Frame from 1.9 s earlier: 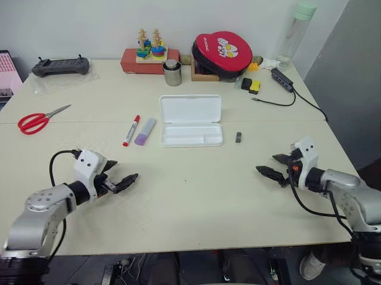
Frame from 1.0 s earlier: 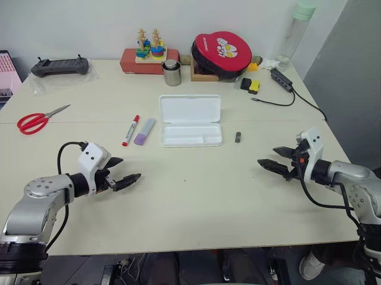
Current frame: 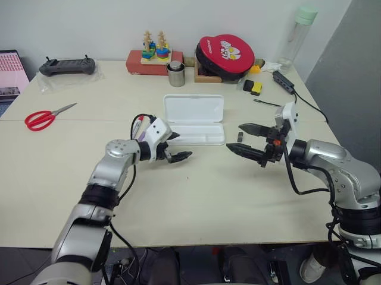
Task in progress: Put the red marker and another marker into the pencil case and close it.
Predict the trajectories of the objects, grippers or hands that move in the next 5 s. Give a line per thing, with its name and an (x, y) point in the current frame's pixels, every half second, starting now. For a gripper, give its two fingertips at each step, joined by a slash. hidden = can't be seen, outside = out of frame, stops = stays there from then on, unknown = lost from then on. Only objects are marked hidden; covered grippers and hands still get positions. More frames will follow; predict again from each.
white plastic pencil case: (192, 121) (192, 122) (188, 122) (189, 142) (189, 149) stops
red marker: (133, 129) (133, 129) (133, 129) (133, 129) (133, 129) (133, 129) (133, 129) (133, 129) (131, 126) (200, 118) (193, 157)
left gripper: (180, 135)/(193, 153) (194, 141)/(200, 153) (198, 143)/(201, 148) (193, 166)/(196, 169) (194, 169)/(194, 181) (145, 98)/(165, 112) (121, 131)/(141, 131) (125, 132)/(137, 133) (127, 130)/(133, 131) (189, 121)/(193, 127) (185, 154)/(186, 160)
right gripper: (238, 126)/(226, 144) (238, 123)/(224, 141) (238, 121)/(223, 139) (234, 128)/(223, 149) (231, 132)/(221, 156) (223, 107)/(211, 131) (213, 91)/(199, 113) (214, 94)/(200, 114) (217, 95)/(203, 116) (234, 96)/(224, 122) (237, 106)/(225, 132)

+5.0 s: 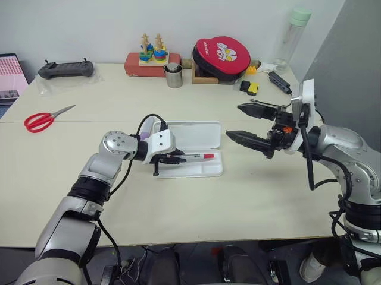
purple highlighter marker: (146, 131) (146, 131) (146, 131) (148, 129) (146, 128) (144, 126) (152, 132) (167, 152) (179, 169) stops
left gripper: (185, 154)/(186, 160) (156, 108)/(170, 115) (115, 75)/(140, 78) (132, 128)/(153, 130) (135, 128)/(151, 130) (139, 128)/(148, 129) (146, 132)/(153, 137) (162, 148)/(165, 159) (177, 158)/(177, 177) (201, 109)/(215, 131) (210, 99)/(231, 113)
right gripper: (237, 106)/(225, 132) (235, 106)/(223, 132) (230, 105)/(218, 129) (219, 106)/(209, 133) (220, 105)/(209, 132) (221, 105)/(210, 130) (227, 104)/(215, 129) (233, 106)/(220, 130) (239, 107)/(226, 129) (250, 126)/(232, 136) (248, 131)/(231, 138)

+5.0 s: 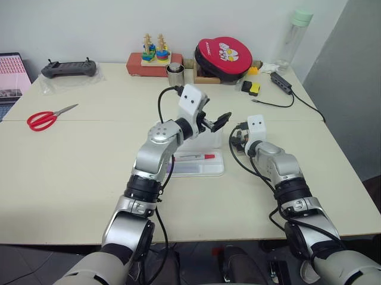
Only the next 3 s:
white plastic pencil case: (189, 149) (189, 149) (189, 149) (189, 149) (189, 149) (189, 149) (186, 156)
small dark gray eraser: (238, 137) (241, 129) (239, 114) (223, 143) (211, 166) stops
left gripper: (210, 99)/(231, 113) (209, 103)/(230, 116) (197, 114)/(214, 131) (182, 126)/(196, 146) (169, 136)/(181, 157) (153, 131)/(169, 148) (141, 128)/(159, 144)
right gripper: (248, 131)/(231, 138) (244, 127)/(239, 131) (243, 113)/(238, 118) (225, 138)/(221, 148) (211, 155)/(206, 170) (217, 105)/(206, 118) (200, 118)/(195, 123)

